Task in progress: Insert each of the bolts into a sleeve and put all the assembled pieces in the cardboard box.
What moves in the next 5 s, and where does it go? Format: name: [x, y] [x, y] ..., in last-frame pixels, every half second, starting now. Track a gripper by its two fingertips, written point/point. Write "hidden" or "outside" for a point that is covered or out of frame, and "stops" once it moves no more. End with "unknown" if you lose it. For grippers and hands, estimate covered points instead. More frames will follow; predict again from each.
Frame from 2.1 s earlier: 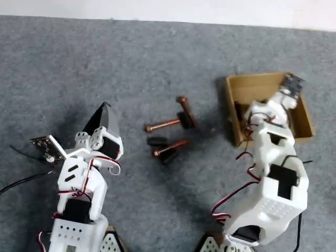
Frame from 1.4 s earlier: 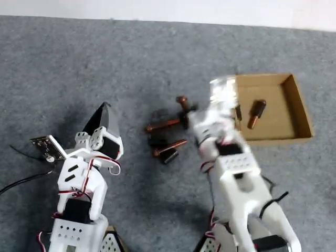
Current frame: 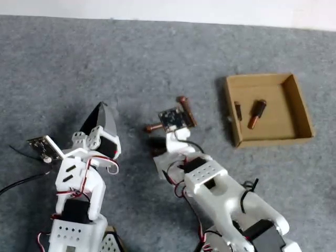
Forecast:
black sleeve: hidden hidden hidden hidden [185, 137] [191, 132] [200, 130] [217, 127] [232, 127] [230, 132] [208, 142]
copper bolt: [170, 148] [170, 143] [169, 140] [169, 139] [169, 138] [168, 140] stops
black sleeve: [157, 141] [158, 138] [158, 135] stops
right gripper: [159, 156]/[172, 149] [161, 155]/[172, 148] [164, 153]/[173, 147] [171, 149]/[181, 145] [179, 145]/[189, 142] [186, 140]/[197, 138] [195, 136]/[206, 135] [211, 133]/[222, 134] [225, 131]/[236, 135] [224, 136]/[234, 139] [202, 148]/[213, 148]

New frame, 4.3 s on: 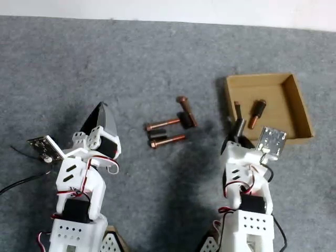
black sleeve: [239, 128] [217, 138] [194, 149] [175, 157] [174, 160] [172, 163] [176, 157] [186, 140] [201, 129] [220, 124] [232, 120]
right gripper: [232, 132]/[243, 136] [211, 144]/[221, 144] [190, 155]/[200, 152] [172, 165]/[183, 159] [171, 167]/[181, 161] [169, 168]/[179, 162] [173, 163]/[184, 157] [182, 146]/[194, 142] [196, 136]/[208, 134] [213, 129]/[225, 130] [225, 125]/[237, 128]

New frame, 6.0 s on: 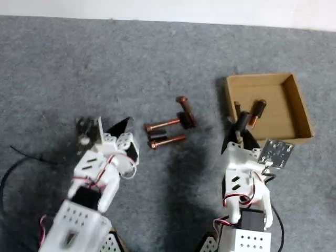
copper bolt: [163, 124] [163, 124] [163, 124] [163, 124] [163, 124] [163, 123] [162, 122] [162, 122] [162, 121] [146, 117] [107, 107]
left gripper: [129, 117]/[132, 118] [142, 121]/[148, 123] [144, 123]/[158, 128] [146, 122]/[158, 131] [150, 123]/[157, 134] [152, 121]/[157, 134] [154, 119]/[157, 132] [155, 119]/[158, 129] [157, 120]/[159, 126] [141, 116]/[144, 121] [101, 106]/[103, 111]

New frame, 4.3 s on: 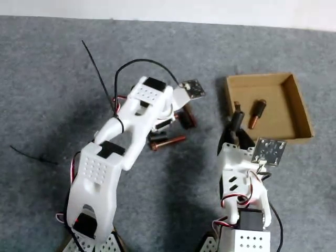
copper bolt: [162, 121] [122, 111] [105, 121] [105, 138] [105, 143] [105, 143] [106, 144] [107, 144] [107, 144] [106, 144] [94, 115]
left gripper: [158, 120]/[160, 125] [117, 110]/[119, 115] [98, 118]/[100, 126] [93, 121]/[96, 133] [83, 107]/[94, 109] [87, 129]/[98, 117] [94, 150]/[104, 136] [97, 155]/[105, 140] [98, 154]/[105, 140] [101, 148]/[105, 139] [88, 115]/[92, 109]

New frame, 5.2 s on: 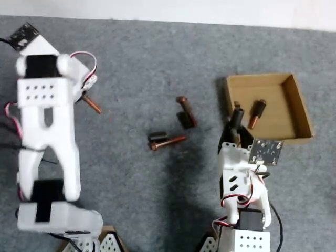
black sleeve: [237, 119] [231, 118] [216, 123] [195, 130] [174, 138] [166, 140] stops
copper bolt: [88, 101] [78, 120] [87, 125] [107, 119] [127, 114] [140, 117] [144, 122] [143, 125] [141, 125] [142, 124] [143, 127]
left gripper: [82, 100]/[86, 94] [74, 118]/[79, 114] [83, 122]/[88, 119] [103, 117]/[108, 113] [123, 111]/[128, 108] [136, 114]/[141, 110] [140, 118]/[145, 114] [140, 121]/[145, 118] [137, 121]/[142, 118] [137, 119]/[142, 116] [139, 122]/[144, 118]
right gripper: [229, 123]/[242, 126] [223, 123]/[236, 126] [210, 128]/[222, 129] [191, 137]/[202, 134] [171, 145]/[183, 139] [163, 148]/[175, 140] stops

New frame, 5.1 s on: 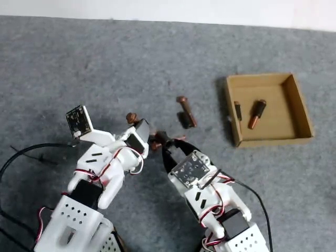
black sleeve: [164, 140] [176, 137] hidden hidden [177, 163] hidden hidden hidden hidden hidden hidden
copper bolt: [143, 128] [144, 128] [126, 127] [123, 126] [119, 124] stops
left gripper: [139, 123]/[144, 119] [140, 123]/[145, 119] [122, 124]/[127, 120] [119, 123]/[124, 118] [115, 121]/[120, 117] stops
right gripper: [162, 147]/[174, 139] [173, 143]/[184, 136] [182, 176]/[193, 169] [180, 174]/[190, 166] [178, 172]/[188, 164] [174, 170]/[184, 162] [170, 169]/[180, 161] [168, 167]/[180, 158] [166, 167]/[179, 157] [165, 167]/[178, 157] [165, 166]/[177, 158]

